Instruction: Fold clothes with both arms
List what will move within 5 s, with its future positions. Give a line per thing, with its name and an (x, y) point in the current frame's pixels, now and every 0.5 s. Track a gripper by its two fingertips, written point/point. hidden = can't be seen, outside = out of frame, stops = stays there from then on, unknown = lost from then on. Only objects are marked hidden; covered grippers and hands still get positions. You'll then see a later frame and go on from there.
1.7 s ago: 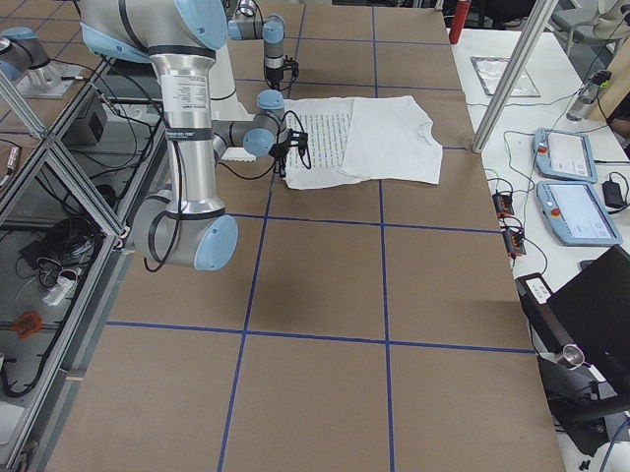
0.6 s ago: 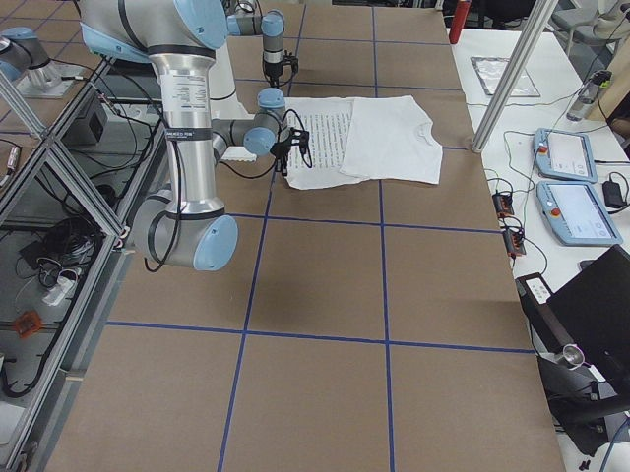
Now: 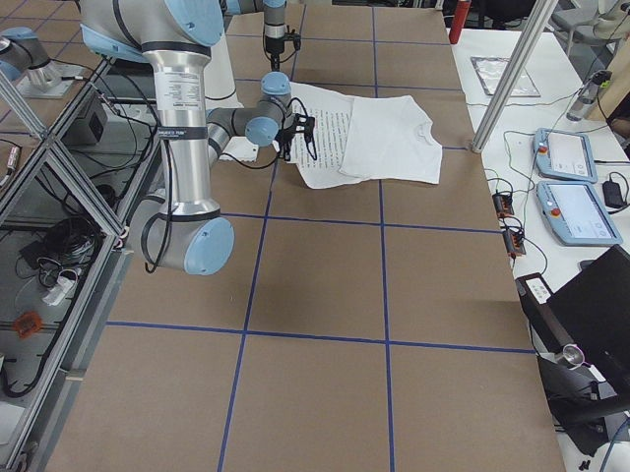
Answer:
white printed T-shirt: (359, 138) (346, 134) (333, 130) (333, 130) (338, 131) (344, 130) (349, 130) (353, 129) (356, 129) stops
robot's left gripper: (276, 85)/(276, 85) (273, 74)/(273, 75) (253, 60)/(253, 60) (252, 56)/(252, 56) (275, 57)/(275, 57) (309, 62)/(309, 62) (339, 60)/(340, 60) (354, 70)/(354, 70) (363, 72)/(363, 73) (369, 76)/(369, 76) (374, 73)/(374, 73)
robot's right gripper: (288, 160)/(288, 161) (274, 153)/(274, 154) (254, 139)/(254, 139) (262, 134)/(262, 134) (298, 134)/(298, 134) (330, 132)/(330, 132) (356, 134)/(356, 134) (381, 139)/(381, 139) (398, 144)/(398, 144) (402, 146)/(402, 146) (403, 148)/(403, 148)

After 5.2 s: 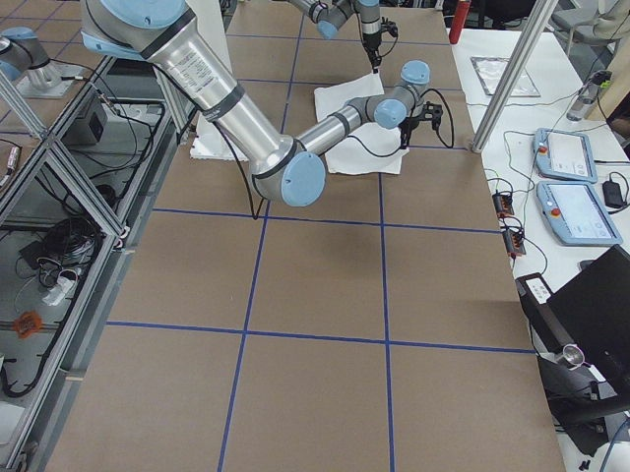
white printed T-shirt: (360, 129) (360, 130) (360, 131) (360, 131) (360, 131) (360, 131) (360, 131) (360, 131) (360, 131) (359, 138) (335, 151)
robot's left gripper: (375, 73)/(375, 73) (376, 74)/(376, 74) (377, 75)/(379, 78) (375, 70)/(381, 78) (375, 67)/(381, 76) (374, 62)/(380, 71) stops
robot's right gripper: (403, 148)/(403, 148) (403, 146)/(403, 146) (400, 144)/(400, 145) (401, 140)/(400, 152) (390, 140)/(388, 159) (351, 157)/(349, 175) (334, 162)/(332, 179) (328, 161)/(326, 176) (330, 169)/(329, 171) (335, 174)/(335, 174) (314, 188)/(314, 189)

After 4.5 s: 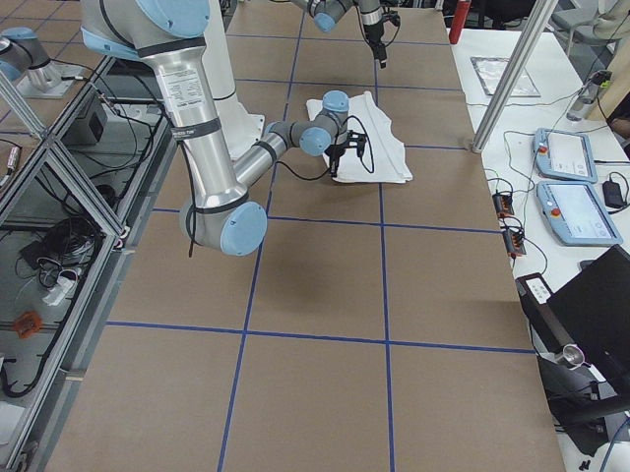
white printed T-shirt: (359, 139) (333, 151) (308, 164) (288, 172) (276, 174) stops
robot's left gripper: (377, 59)/(383, 68) (377, 59)/(384, 68) (378, 59)/(384, 67) (378, 59)/(384, 67) (377, 60)/(382, 69) (341, 83)/(346, 90) (303, 107)/(308, 115) (300, 118)/(305, 127) (300, 122)/(305, 129) stops
robot's right gripper: (335, 174)/(335, 175) (312, 189)/(311, 190) (254, 182)/(254, 183) (212, 171)/(211, 171) (221, 156)/(220, 167) (274, 135)/(269, 155) (306, 125)/(300, 146) (314, 124)/(307, 146) (316, 124)/(309, 145) stops

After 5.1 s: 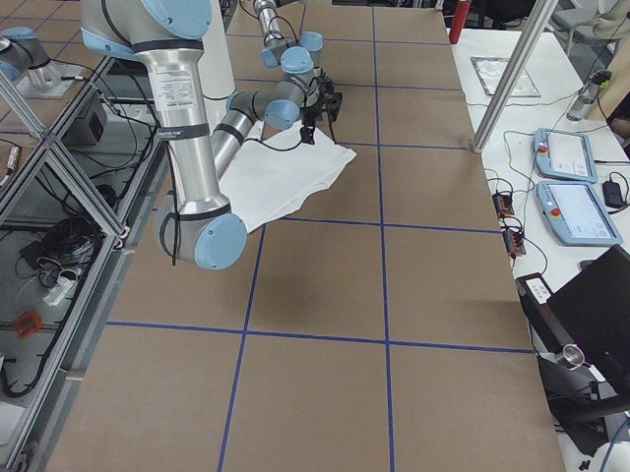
white printed T-shirt: (277, 174) (302, 163) (327, 151) (346, 146) (361, 143) stops
robot's left gripper: (303, 125)/(304, 125) (324, 115)/(325, 116) (360, 113)/(360, 114) (392, 109)/(392, 110) (409, 113)/(410, 114) (416, 108)/(419, 111) (413, 92)/(417, 99) (392, 75)/(396, 82) (377, 66)/(379, 73) stops
robot's right gripper: (319, 122)/(312, 143) (321, 122)/(314, 144) (327, 122)/(320, 144) (328, 122)/(321, 144) (329, 122)/(322, 143) (329, 124)/(323, 146) (331, 133)/(327, 153) (324, 138)/(325, 154) (311, 143)/(316, 157) (308, 147)/(314, 160) (304, 152)/(310, 165)

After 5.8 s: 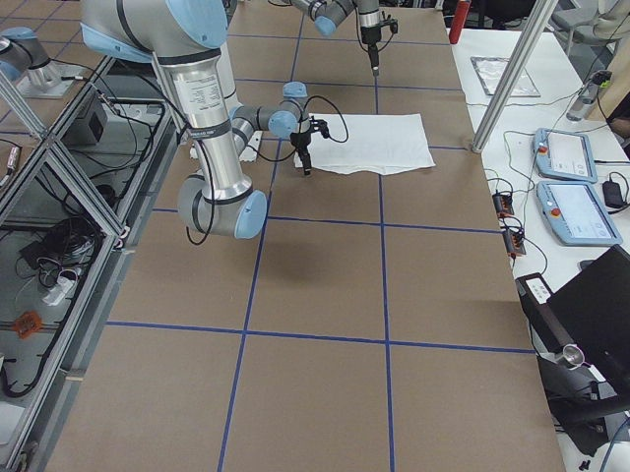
robot's left gripper: (374, 69)/(376, 76) (372, 71)/(374, 78) (371, 74)/(372, 81) (370, 74)/(371, 81) (359, 82)/(362, 89) (324, 102)/(330, 110) (306, 111)/(313, 120) (304, 111)/(311, 120) (298, 116)/(303, 124) (301, 117)/(305, 123) (305, 115)/(309, 121)
robot's right gripper: (302, 161)/(307, 174) (305, 164)/(310, 178) (302, 174)/(306, 188) (307, 168)/(312, 183) (315, 151)/(319, 167) (322, 140)/(324, 157) (325, 138)/(327, 156) stops

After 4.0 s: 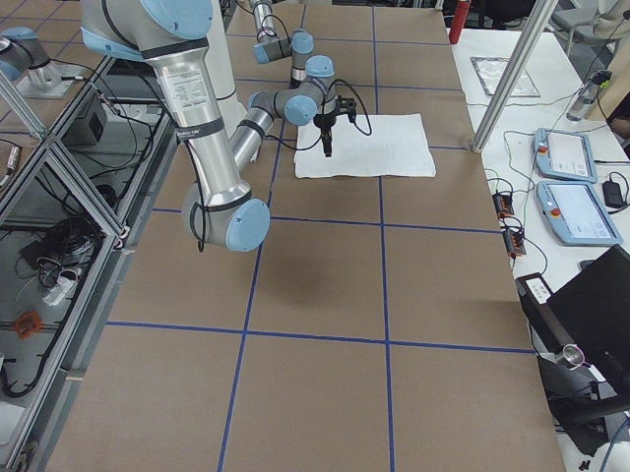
robot's right gripper: (327, 138)/(329, 156) (327, 138)/(329, 156) (327, 138)/(329, 157) (327, 140)/(328, 158) (327, 140)/(329, 158) (326, 139)/(325, 157) (316, 138)/(307, 154) (313, 143)/(300, 157) (313, 150)/(299, 162) (313, 155)/(298, 166) (311, 157)/(296, 168)

